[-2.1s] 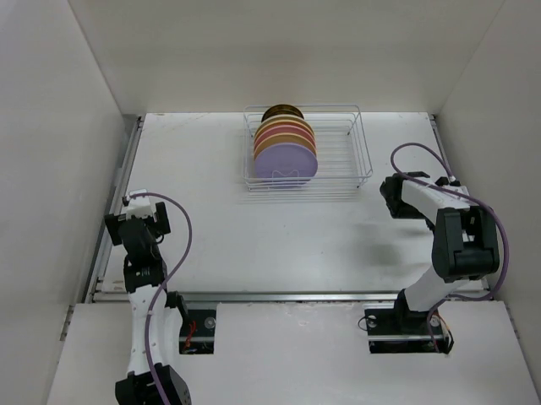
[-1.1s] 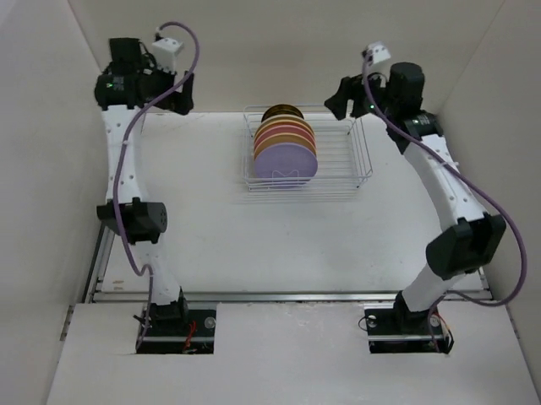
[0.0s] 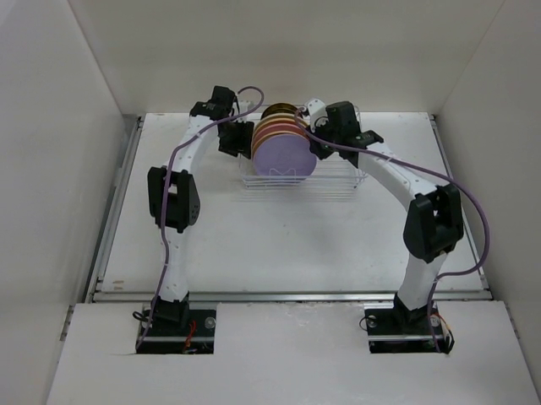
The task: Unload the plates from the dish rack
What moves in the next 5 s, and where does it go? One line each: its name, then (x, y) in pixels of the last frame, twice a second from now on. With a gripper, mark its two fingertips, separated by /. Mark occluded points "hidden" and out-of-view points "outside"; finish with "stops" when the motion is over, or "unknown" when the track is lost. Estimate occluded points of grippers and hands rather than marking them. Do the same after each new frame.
purple plate: (285, 159) (291, 142) (289, 184) (287, 243) (284, 244) stops
yellow plate: (283, 154) (281, 150) (282, 154) (282, 154) (283, 149) (283, 144) stops
robot's left gripper: (239, 156)/(251, 157) (235, 157)/(249, 158) (230, 135)/(244, 140) (253, 143)/(261, 149) (257, 146)/(260, 149) (254, 136)/(256, 138) (251, 135)/(254, 136) (251, 141)/(253, 142) (251, 140)/(253, 142) (250, 139)/(253, 141) (246, 140)/(257, 148)
robot's right gripper: (310, 149)/(311, 149) (322, 125)/(322, 125) (314, 179)/(314, 179) (310, 228)/(312, 227) (305, 220)/(314, 214) (300, 198)/(310, 192) (303, 189)/(315, 182) (311, 155)/(329, 150) (300, 135)/(309, 131) (305, 133)/(305, 133) (309, 136)/(309, 136)

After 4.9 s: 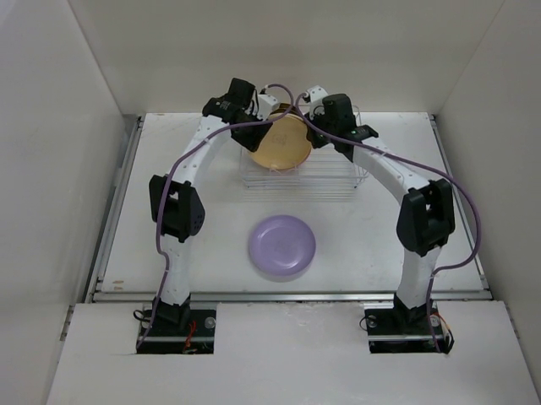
yellow plate: (281, 142) (284, 139) (283, 138) (283, 140) (284, 140) (281, 136) (281, 138) (282, 208) (281, 238) (288, 241) (288, 241)
robot's left gripper: (246, 141)/(257, 149) (243, 139)/(260, 150) (251, 140)/(253, 142) (248, 133)/(258, 139) (253, 134)/(256, 136) (250, 130)/(253, 131) (250, 132)/(253, 133) (264, 184)/(265, 187) (263, 207)/(265, 219) (239, 168)/(248, 176) (225, 158)/(237, 162)
robot's right gripper: (307, 137)/(307, 137) (311, 134)/(311, 134) (312, 134)/(312, 134) (312, 137)/(312, 137) (312, 136)/(312, 136) (299, 144)/(323, 134) (306, 136)/(331, 126) (323, 126)/(353, 120) (324, 132)/(354, 129) (312, 136)/(328, 134) (308, 136)/(309, 136)

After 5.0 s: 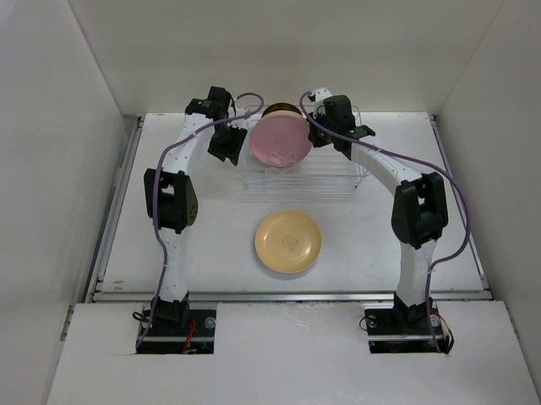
pink plate: (281, 141) (283, 139) (288, 121) (290, 192) (289, 234) (288, 241) stops
yellow plate: hidden hidden (282, 143) (282, 143) (282, 143) (282, 143) (283, 139) (279, 130) stops
robot's left gripper: (226, 161)/(237, 164) (235, 170)/(237, 170) (234, 170)/(236, 171) (225, 143)/(235, 145) (248, 130)/(258, 136) (255, 135)/(263, 140) (253, 134)/(255, 136) (247, 129)/(250, 130) (245, 129)/(248, 130) (249, 133)/(251, 134) (250, 132)/(252, 133)
robot's right gripper: (309, 137)/(309, 137) (314, 135)/(314, 135) (321, 116)/(321, 116) (319, 179)/(319, 179) (306, 218)/(321, 210) (311, 187)/(331, 177) (349, 144)/(376, 146) (361, 149)/(385, 156) (354, 148)/(377, 155) (350, 151)/(374, 154) (334, 138)/(356, 136)

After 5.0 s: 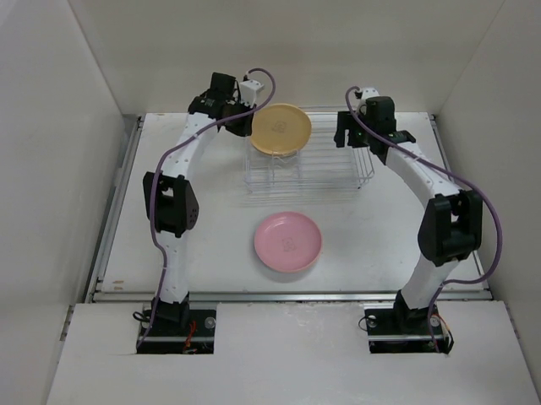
yellow plate: (280, 129) (282, 131) (282, 131) (283, 131) (283, 128) (281, 133) (281, 190) (288, 239) stops
cream plate: (282, 137) (282, 137) (282, 138) (283, 138) (283, 139) (283, 140) (283, 140) (283, 140) (283, 140) (285, 137) (284, 124)
robot's left gripper: (250, 132)/(252, 133) (252, 131)/(254, 133) (250, 128)/(256, 132) (241, 132)/(256, 139) (221, 132)/(239, 136) (222, 144)/(237, 147) (221, 141)/(237, 145) (227, 142)/(242, 146) (250, 132)/(265, 143) (257, 135)/(260, 137) (253, 121)/(256, 123)
robot's right gripper: (334, 138)/(355, 136) (300, 120)/(311, 116) (310, 125)/(310, 125) (312, 127)/(312, 127) (313, 119)/(313, 119) (312, 120)/(312, 120) (308, 190)/(308, 190) (304, 223)/(319, 213) (321, 163)/(346, 158) (362, 140)/(387, 145) (355, 157)/(376, 162)

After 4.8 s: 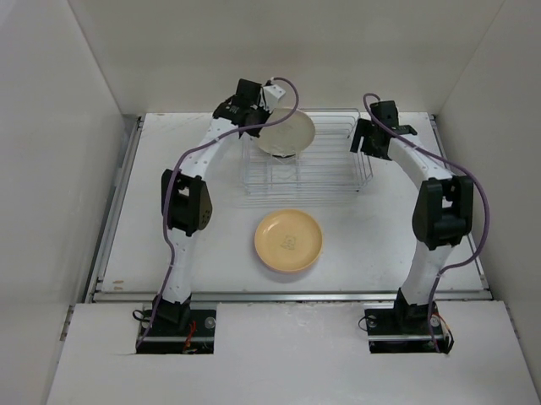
cream plate: (285, 132) (281, 112) (287, 190) (290, 233) (287, 240) stops
small blue patterned plate: (282, 138) (282, 138) (282, 138) (282, 138) (282, 138) (282, 138) (278, 132) (278, 117) (281, 127) (277, 138) (264, 141)
robot's left gripper: (255, 127)/(258, 129) (250, 115)/(253, 117) (263, 170)/(264, 173) (268, 204)/(270, 212) (262, 172)/(269, 183) (226, 150)/(240, 154) (241, 159)/(244, 159) (242, 159)/(245, 159) (232, 159)/(248, 162) (242, 142)/(257, 148) (242, 142)/(257, 146)
robot's right gripper: (357, 151)/(379, 156) (353, 155)/(375, 160) (353, 148)/(375, 153) (352, 155)/(374, 159) (342, 144)/(364, 145) (302, 120)/(313, 117) (298, 133)/(298, 133) (301, 120)/(301, 120) (302, 128)/(302, 128) (295, 145)/(295, 145) (284, 147)/(284, 147)

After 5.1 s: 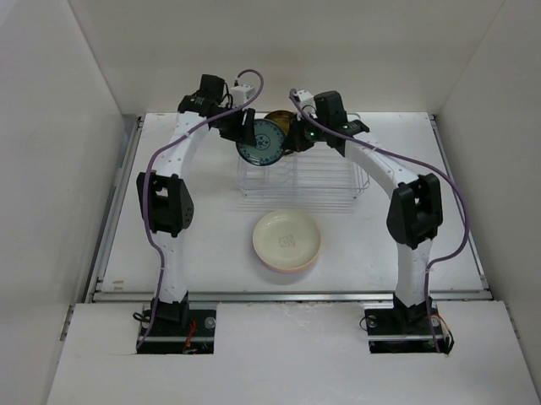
small blue patterned plate: (261, 142) (249, 132) (195, 141) (204, 168) (208, 181) stops
small brown and gold patterned plate: (281, 134) (281, 134) (281, 134) (281, 134) (276, 124) (279, 127) (281, 110) (259, 114) (247, 126) (233, 124) (199, 141)
robot's left gripper: (245, 140)/(255, 143) (236, 139)/(239, 139) (187, 151)/(189, 150) (196, 187)/(201, 184) (189, 194)/(199, 189) (180, 182)/(193, 179) (181, 171)/(194, 169) (211, 142)/(226, 145) (221, 123)/(230, 125) (224, 131)/(226, 131) (181, 148)/(183, 147)
robot's right gripper: (282, 147)/(282, 147) (273, 143)/(287, 136) (287, 118)/(300, 115) (293, 130)/(303, 128) (298, 126)/(298, 126) (299, 129)/(299, 129) (303, 113)/(303, 113) (286, 115)/(286, 115) (269, 129)/(269, 129) (265, 130)/(269, 128) (265, 113)/(284, 107)

